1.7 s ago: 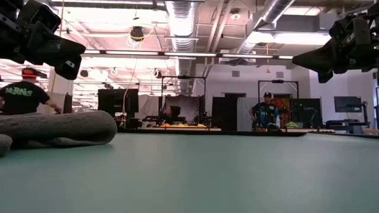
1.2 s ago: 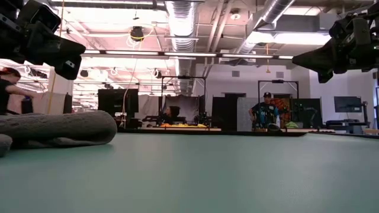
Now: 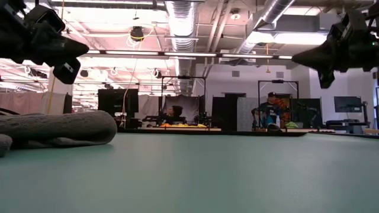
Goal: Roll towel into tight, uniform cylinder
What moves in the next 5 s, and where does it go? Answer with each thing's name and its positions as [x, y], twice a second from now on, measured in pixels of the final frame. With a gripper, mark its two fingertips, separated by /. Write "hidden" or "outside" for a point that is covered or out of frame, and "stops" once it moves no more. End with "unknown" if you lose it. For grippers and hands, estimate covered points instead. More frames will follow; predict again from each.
gray woven towel: [50, 130] [50, 130] [50, 130] [50, 130] [50, 130] [50, 130] [50, 130] [51, 132] [60, 128] [111, 108] [189, 80]
robot's left gripper: [88, 43]/[88, 43] outside outside [76, 19]/[76, 9] [68, 11]/outside [69, 12]/[71, 1] [71, 13]/[73, 3] [72, 13]/[74, 3] [72, 13]/[74, 3] [77, 22]/[79, 13] [109, 40]/[108, 29]
robot's right gripper: [291, 57]/[290, 58] [294, 3]/[290, 11] outside/[221, 2] [103, 1]/[109, 15] [41, 64]/[60, 71] [52, 81]/[70, 88] [47, 103]/[65, 108] [43, 119]/[61, 123] [53, 120]/[54, 120] [137, 37]/[138, 37] outside

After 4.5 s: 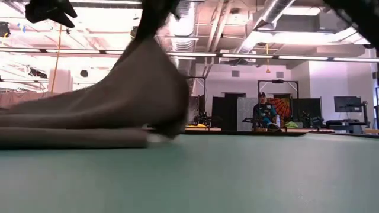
gray woven towel: [111, 108] [189, 80] [174, 92] [167, 93] [177, 101] [188, 81] [193, 73] [202, 88] [214, 104] [200, 140] [195, 148]
robot's left gripper: [77, 22]/[79, 13] [109, 40]/[108, 29] [142, 26]/[131, 11] [175, 51]/[161, 35] [181, 43]/[176, 38] [162, 37]/[162, 37] [141, 17]/[141, 17] [85, 61]/[85, 61] outside [49, 28]/[12, 1] [67, 65]/[42, 55]
robot's right gripper: [137, 37]/[138, 37] outside outside outside outside outside outside [253, 25]/[252, 26] outside/[348, 7] outside/[228, 4] [182, 65]/[184, 73]

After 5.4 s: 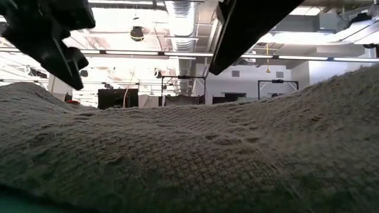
gray woven towel: [195, 148] [195, 151] [190, 160] [184, 155] [185, 155] [189, 150] [194, 145] [202, 122] [213, 86] [203, 78] [197, 79]
robot's left gripper: [85, 78]/[75, 68] [85, 105]/[74, 100] [46, 107]/[42, 104] [62, 66]/[61, 66] [66, 73]/[66, 73] [66, 73]/[66, 73] [71, 72]/[71, 72] outside [138, 10]/[138, 10] [148, 28]/[148, 28] [146, 30]/[146, 30]
robot's right gripper: [221, 59]/[214, 70] [242, 54]/[231, 65] [260, 55]/[246, 64] [216, 75]/[214, 83] [213, 98]/[214, 102] [237, 152]/[235, 149] [237, 146]/[236, 146] [222, 1]/[222, 1] [222, 5]/[222, 4] [242, 4]/[243, 3] [241, 2]/[241, 1]

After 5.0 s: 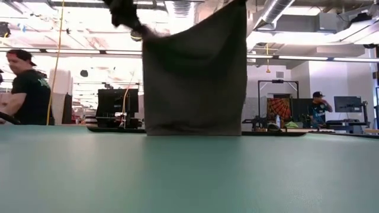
gray woven towel: [197, 79] [205, 93] [191, 98] [179, 95] [168, 92] [159, 90] stops
robot's left gripper: [146, 30]/[146, 30] [92, 77]/[92, 77] [72, 54]/[72, 54] [73, 57]/[73, 57] [37, 49]/[27, 41] outside outside outside outside outside outside
robot's right gripper: [241, 2]/[241, 1] [268, 25]/[268, 24] [283, 44]/[283, 44] [244, 39]/[244, 39] [251, 30]/[252, 29] [271, 23]/[271, 23] [276, 23]/[276, 23] [276, 23]/[276, 23] [278, 24]/[278, 24] stops

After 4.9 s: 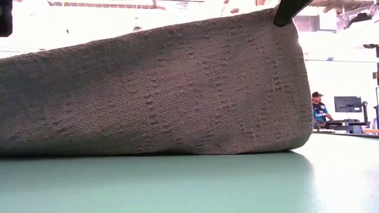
gray woven towel: [160, 92] [160, 93] [160, 93] [158, 88] [155, 83] [155, 82] [166, 96] [171, 114] [174, 117] [178, 116] [180, 118]
robot's left gripper: outside outside outside outside outside [79, 5]/[79, 5] [112, 44]/[112, 44] [115, 67]/[115, 67] [117, 78]/[117, 78] [121, 75]/[121, 75] [125, 83]/[125, 83]
robot's right gripper: [279, 25]/[279, 25] [278, 25]/[278, 25] [278, 25]/[278, 25] [282, 23]/[282, 23] [277, 20]/[277, 20] [241, 8]/[242, 8] [243, 49]/[244, 48] [246, 69]/[246, 68] [245, 72]/[245, 72] [241, 77]/[241, 77] [238, 75]/[238, 75]

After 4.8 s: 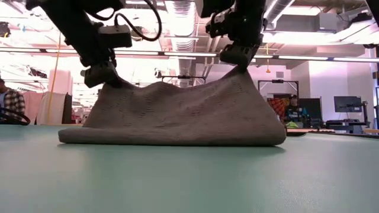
gray woven towel: [180, 116] [179, 120] [176, 123] [174, 125] [176, 131] [176, 136] stops
robot's left gripper: [123, 79]/[123, 79] [126, 88]/[126, 88] [127, 91]/[127, 91] [126, 93]/[126, 93] [125, 102]/[126, 106] [129, 96]/[131, 102] [129, 26]/[128, 16] [98, 73]/[104, 68] [100, 108]/[109, 102] [102, 126]/[114, 121] [109, 131]/[124, 122]
robot's right gripper: [242, 72]/[242, 72] [233, 79]/[233, 79] [225, 85]/[226, 84] [226, 89]/[226, 88] [223, 92]/[226, 89] [226, 94]/[231, 89] [244, 62]/[249, 61] [257, 74]/[261, 74] [257, 66]/[261, 65] [261, 62]/[263, 61] [261, 61]/[263, 61]

